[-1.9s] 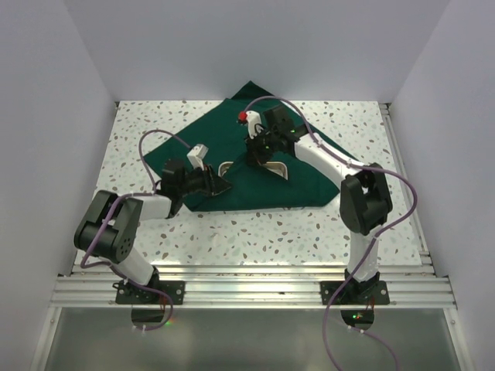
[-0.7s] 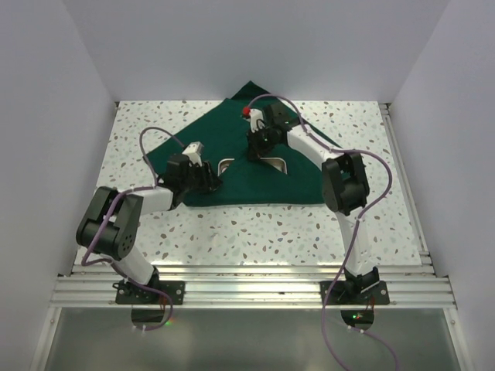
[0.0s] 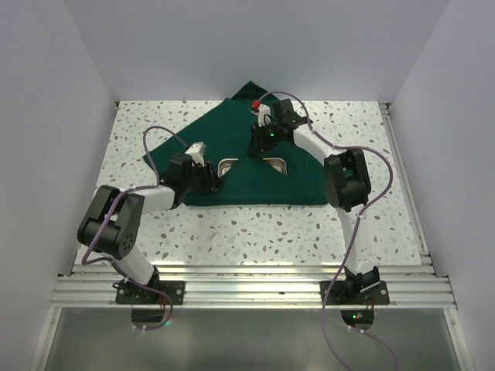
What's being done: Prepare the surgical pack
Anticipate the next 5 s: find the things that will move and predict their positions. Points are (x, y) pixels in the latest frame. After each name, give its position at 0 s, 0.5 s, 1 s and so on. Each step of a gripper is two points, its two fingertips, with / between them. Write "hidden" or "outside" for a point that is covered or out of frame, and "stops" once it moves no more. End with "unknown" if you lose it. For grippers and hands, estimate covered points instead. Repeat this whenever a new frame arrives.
dark green surgical drape: (251, 158) (251, 158) (251, 158) (252, 158) (254, 161) (255, 162) (255, 162) (255, 161) (259, 160) (267, 161) (275, 161)
robot's left gripper: (213, 182)/(222, 182) (213, 182)/(222, 182) (208, 179)/(217, 179) (195, 175)/(205, 173) (157, 163)/(169, 156) (139, 175)/(149, 165) (144, 162)/(151, 155) (150, 156)/(150, 156) (165, 129)/(165, 129) (208, 118)/(208, 118) (263, 122)/(263, 122)
robot's right gripper: (248, 154)/(251, 153) (246, 153)/(247, 153) (247, 153)/(247, 153) (248, 159)/(248, 159) (248, 164)/(248, 164) stops

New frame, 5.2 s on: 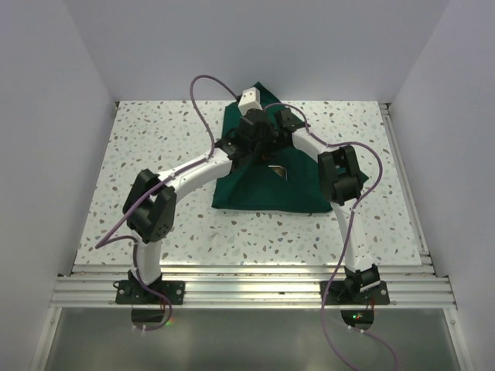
robot's left gripper: (272, 123)/(272, 123) (272, 121)/(272, 121) (269, 120)/(269, 120) (269, 123)/(270, 123) (280, 144)/(283, 143) (281, 149)/(298, 148) (230, 160)/(247, 158) (229, 186)/(243, 186) (232, 194)/(244, 194) (234, 196)/(247, 197) (234, 183)/(248, 184)
robot's right gripper: (247, 166)/(247, 166) (247, 166)/(247, 166) (246, 158)/(250, 159) (266, 134)/(275, 139) (308, 125)/(318, 133) (322, 142)/(333, 151) (352, 161)/(362, 168) (360, 172)/(368, 179) (359, 176)/(366, 182) (362, 176)/(362, 176) (358, 170)/(358, 170)

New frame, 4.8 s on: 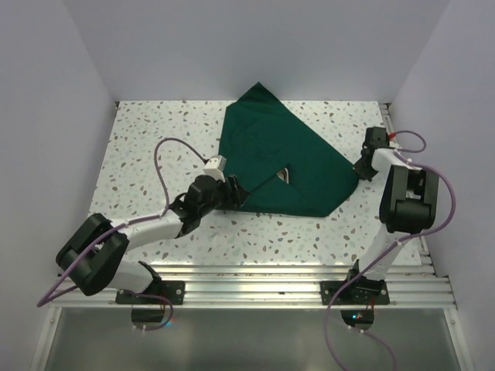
dark green surgical drape: (277, 163) (270, 159) (257, 153) (253, 153) (249, 153) stops
robot's left gripper: (235, 191)/(248, 192) (210, 171)/(226, 168) (213, 178)/(222, 176) (217, 178)/(223, 177) (216, 178)/(223, 177) (206, 177)/(217, 175) (190, 178)/(201, 175) (193, 169)/(207, 164) (200, 168)/(213, 163) (206, 164)/(208, 164) (210, 165)/(210, 165)
robot's right gripper: (360, 176)/(360, 176) (331, 142)/(331, 142) (281, 118)/(281, 118) (232, 139)/(232, 139) (219, 152)/(219, 152) (213, 155)/(213, 155) (201, 164)/(208, 165) (234, 143)/(241, 146) (261, 155)/(272, 158) (267, 165)/(278, 168) (269, 178)/(281, 180)

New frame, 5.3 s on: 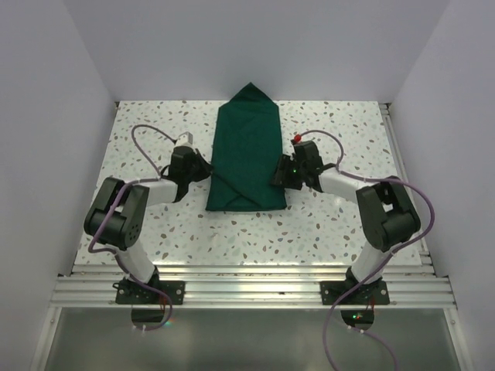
dark green surgical drape: (247, 154) (250, 168) (250, 179) stops
robot's left gripper: (212, 167)/(212, 167) (214, 183)/(214, 183) (212, 195)/(212, 195) (191, 202)/(203, 197) (203, 153)/(207, 152) (220, 169)/(220, 169) (219, 185)/(219, 185) (220, 153)/(220, 153) (225, 138)/(225, 138) (222, 142)/(222, 142) (208, 135)/(217, 132)
robot's right gripper: (270, 182)/(281, 185) (275, 196)/(286, 199) (275, 212)/(286, 214) (280, 198)/(293, 200) (284, 158)/(287, 159) (276, 171)/(276, 171) (278, 187)/(278, 187) (277, 155)/(277, 155) (274, 141)/(274, 141) (274, 141)/(275, 142) (281, 127)/(286, 131)

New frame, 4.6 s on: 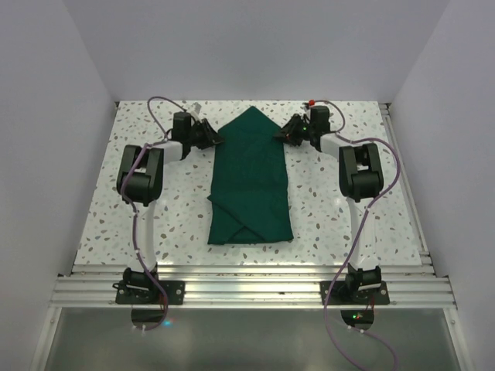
dark green surgical drape: (250, 182) (250, 182) (250, 182) (250, 182) (250, 182) (251, 181) (250, 180) (249, 192) (250, 207) (251, 213) (251, 215)
robot's left gripper: (219, 141)/(223, 139) (208, 130)/(217, 127) (213, 134)/(219, 132) (223, 132)/(223, 132) (219, 131)/(219, 131) (217, 127)/(217, 127) (209, 129)/(209, 129) (203, 149)/(203, 149) (213, 187)/(213, 187) (210, 214)/(210, 214) (209, 222)/(211, 222)
robot's right gripper: (274, 136)/(277, 138) (282, 123)/(287, 128) (275, 128)/(280, 132) (275, 132)/(275, 132) (278, 129)/(278, 129) (279, 123)/(279, 123) (280, 124)/(280, 124) (281, 145)/(281, 145) (287, 176)/(287, 176) (287, 212)/(287, 212) (288, 227)/(294, 230)

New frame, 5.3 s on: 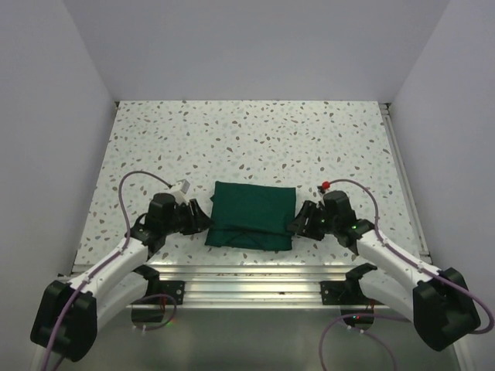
dark green surgical drape: (251, 216) (251, 212) (250, 191) (248, 173) stops
robot's left gripper: (205, 223)/(213, 222) (214, 220)/(216, 220) (216, 200)/(218, 200) (215, 186)/(218, 185) (208, 180)/(217, 177) (213, 173)/(223, 170) (211, 170)/(221, 168) (209, 193)/(217, 192) (224, 216)/(231, 216) (235, 217)/(241, 216) (244, 200)/(249, 199)
robot's right gripper: (287, 228)/(296, 232) (283, 226)/(286, 227) (282, 191)/(285, 192) (278, 167)/(288, 171) (274, 159)/(288, 167) (249, 170)/(261, 182) (247, 176)/(256, 187) (249, 176)/(253, 182) (249, 177)/(249, 177) (247, 178)/(247, 178) (246, 181)/(246, 181)

